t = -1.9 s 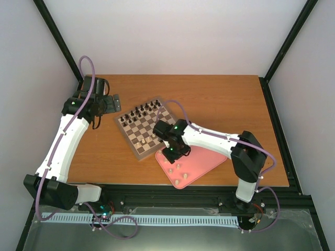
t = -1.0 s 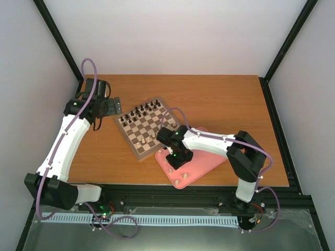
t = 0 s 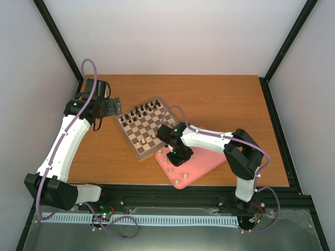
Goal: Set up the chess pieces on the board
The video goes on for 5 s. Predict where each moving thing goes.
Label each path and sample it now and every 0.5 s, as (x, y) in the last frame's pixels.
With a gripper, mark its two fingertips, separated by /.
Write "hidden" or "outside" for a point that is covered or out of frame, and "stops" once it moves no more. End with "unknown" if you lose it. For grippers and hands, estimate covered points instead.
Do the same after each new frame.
robot's right gripper: (179, 164)/(181, 163) (169, 133)/(171, 132) (166, 133)/(168, 132) (166, 134)/(167, 133) (166, 134)/(168, 133) (167, 135)/(169, 134) (167, 135)/(168, 133) (166, 135)/(169, 133) (162, 131)/(169, 127) (175, 146)/(187, 140) (181, 171)/(192, 164)

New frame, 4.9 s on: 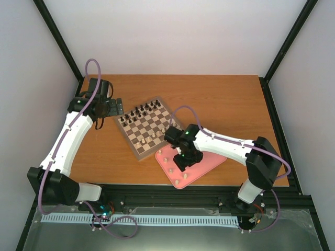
robot's right gripper: (181, 169)/(192, 163) (179, 172)/(190, 166) (179, 173)/(190, 167) (175, 168)/(185, 161) (171, 171)/(180, 164) (170, 180)/(178, 172) (172, 181)/(181, 173) (174, 183)/(182, 176) (174, 184)/(180, 178) (175, 184)/(178, 181) (172, 178)/(174, 176)

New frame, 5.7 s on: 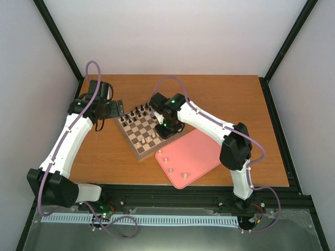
robot's right gripper: (164, 138)/(166, 137) (160, 136)/(162, 135) (161, 138)/(163, 137) (160, 137)/(163, 136) (161, 137)/(163, 136) (160, 138)/(164, 135) (156, 135)/(164, 130) (178, 157)/(188, 152) (182, 178)/(191, 172) (182, 177)/(188, 173) (183, 174)/(186, 172)

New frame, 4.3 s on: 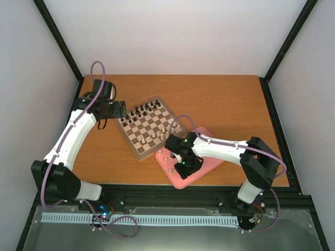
robot's right gripper: (182, 178)/(190, 173) (183, 176)/(187, 174) (170, 154)/(173, 152) (160, 141)/(163, 139) (155, 139)/(158, 137) (155, 140)/(158, 138) (156, 140)/(158, 138) (155, 140)/(158, 137) (154, 141)/(158, 137) (150, 133)/(157, 128) (169, 159)/(177, 153)

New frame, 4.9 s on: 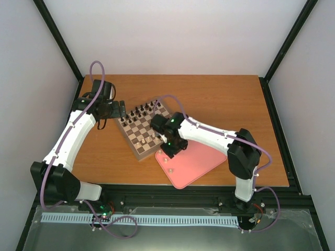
white chess piece: (171, 170) hidden hidden hidden hidden hidden hidden (151, 143) stops
robot's right gripper: (170, 156)/(177, 150) (168, 171)/(174, 164) (167, 172)/(173, 167) (170, 171)/(172, 169) (158, 151)/(160, 149) (152, 148)/(154, 146) (151, 144)/(153, 142) (150, 142)/(152, 140) (150, 143)/(152, 141) (148, 145)/(153, 140) (156, 142)/(163, 137)

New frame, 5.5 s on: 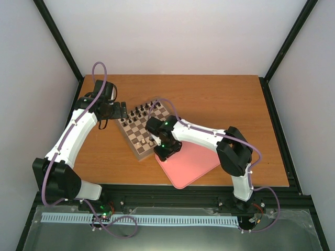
white chess piece: (165, 160) hidden hidden hidden hidden hidden hidden hidden hidden (147, 146) (147, 146)
robot's right gripper: (161, 160)/(169, 155) (164, 164)/(169, 160) (166, 162)/(168, 161) (160, 150)/(162, 148) (148, 149)/(150, 148) (148, 152)/(150, 151) (147, 151)/(150, 149) (148, 150)/(151, 148) stops

